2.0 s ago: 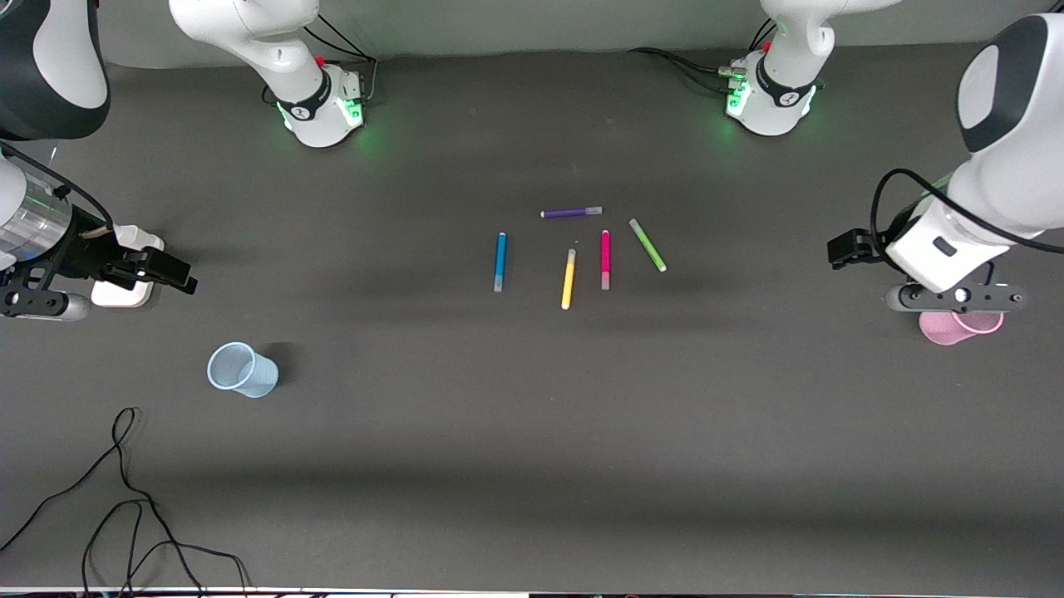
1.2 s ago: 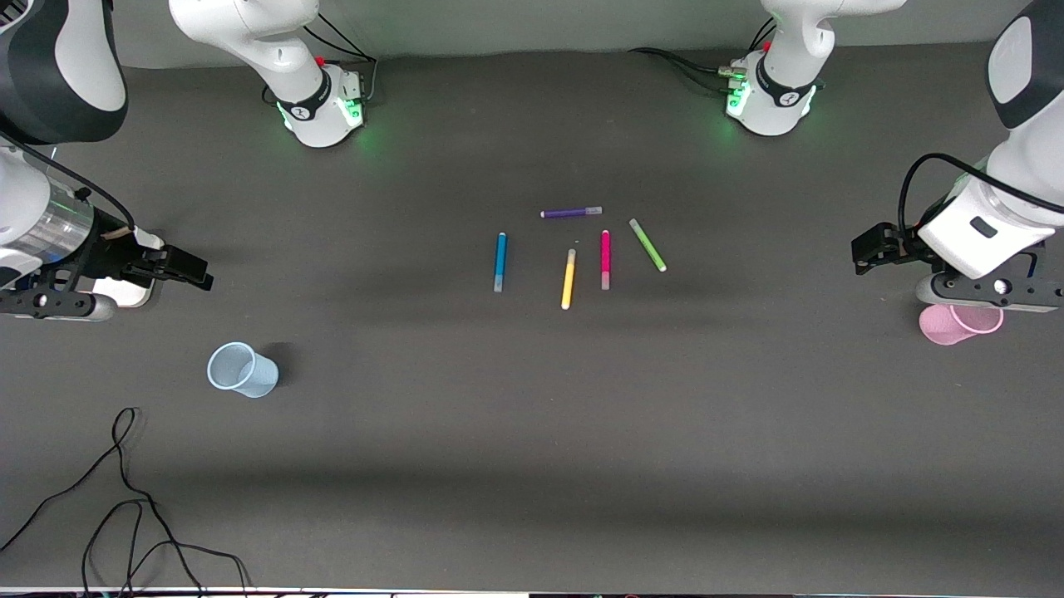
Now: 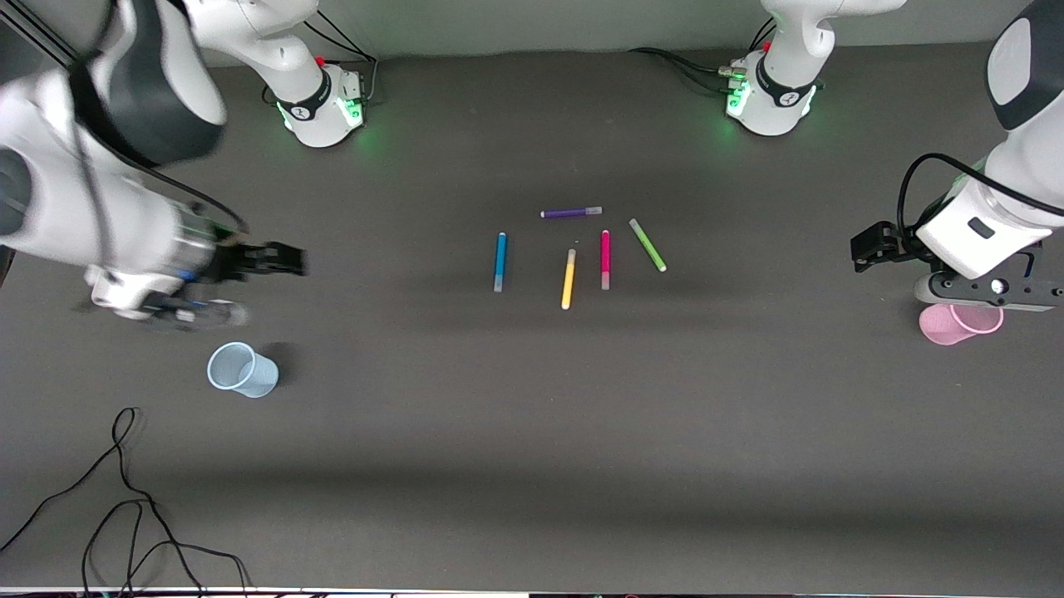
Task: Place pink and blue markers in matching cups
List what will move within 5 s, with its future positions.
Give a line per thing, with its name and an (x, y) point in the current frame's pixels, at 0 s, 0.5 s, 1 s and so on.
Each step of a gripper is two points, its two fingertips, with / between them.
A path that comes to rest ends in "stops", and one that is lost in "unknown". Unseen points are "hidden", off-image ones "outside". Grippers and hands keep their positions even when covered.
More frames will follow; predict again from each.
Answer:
blue marker: (500, 262) (500, 262) (500, 262) (500, 262) (486, 274) (456, 298) (426, 323) (346, 347) (243, 372) (176, 386) (204, 372)
robot's left gripper: (860, 266)/(930, 271) (855, 262)/(925, 267) (817, 251)/(882, 258) (730, 252)/(792, 256) (661, 272)/(716, 277) (626, 273)/(674, 277) (616, 272)/(659, 276) (597, 264)/(638, 266) (585, 260)/(621, 263) (590, 264)/(609, 266) (592, 265)/(608, 266)
robot's right gripper: (241, 275)/(297, 270) (375, 278)/(426, 271) (436, 281)/(481, 276) (466, 275)/(505, 271) (482, 270)/(511, 267) (492, 271)/(500, 271) (458, 314)/(466, 315) (261, 382)/(271, 386) (136, 399)/(145, 403) (171, 384)/(179, 387) (205, 366)/(213, 367)

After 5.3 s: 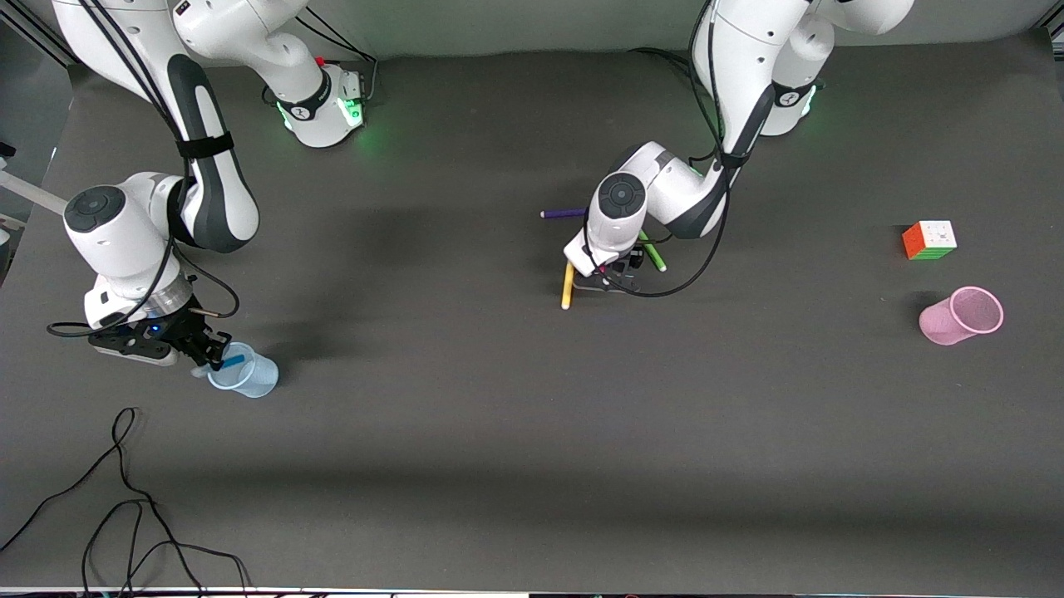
blue marker: (219, 364) (227, 369) (235, 374) stops
pink marker: (605, 259) (605, 259) (605, 259) hidden hidden hidden (898, 262) (965, 281) (989, 289) (993, 298) (984, 304)
robot's left gripper: (585, 264)/(618, 267) (587, 265)/(618, 268) (594, 267)/(611, 268) (606, 269)/(614, 270) (648, 253)/(657, 253) (762, 255)/(774, 255) (886, 276)/(898, 279) (954, 293)/(965, 299) (986, 291)/(994, 299) (977, 302)/(983, 310) (963, 304)/(968, 312)
robot's right gripper: (204, 364)/(217, 367) (184, 359)/(228, 369) (181, 353)/(228, 361) (168, 325)/(219, 331) (149, 294)/(206, 295) (115, 289)/(174, 291) (109, 288)/(168, 290) (122, 283)/(182, 282) (114, 285)/(174, 285) (104, 286)/(165, 285) (128, 286)/(189, 283)

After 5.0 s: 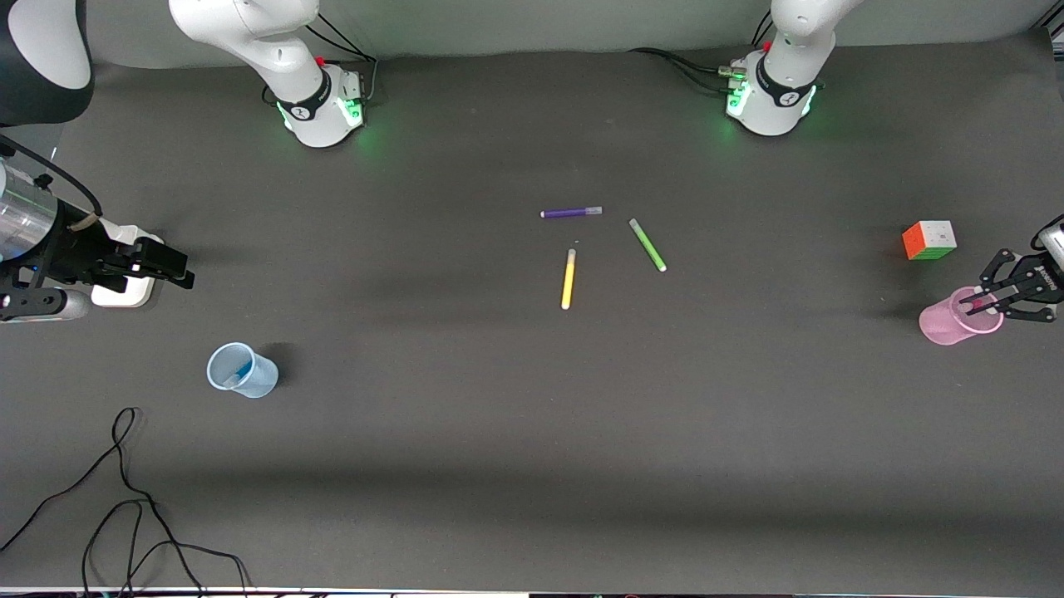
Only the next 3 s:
robot's left gripper: (963, 304)/(969, 312) (955, 306)/(963, 320) (959, 290)/(986, 335) (990, 293)/(1027, 342) (978, 270)/(1030, 313) (898, 255)/(959, 274) (859, 254)/(923, 256)
robot's right gripper: (128, 286)/(189, 283) (131, 287)/(191, 283) (130, 287)/(191, 284) (150, 291)/(211, 286) (156, 299)/(216, 294) stops

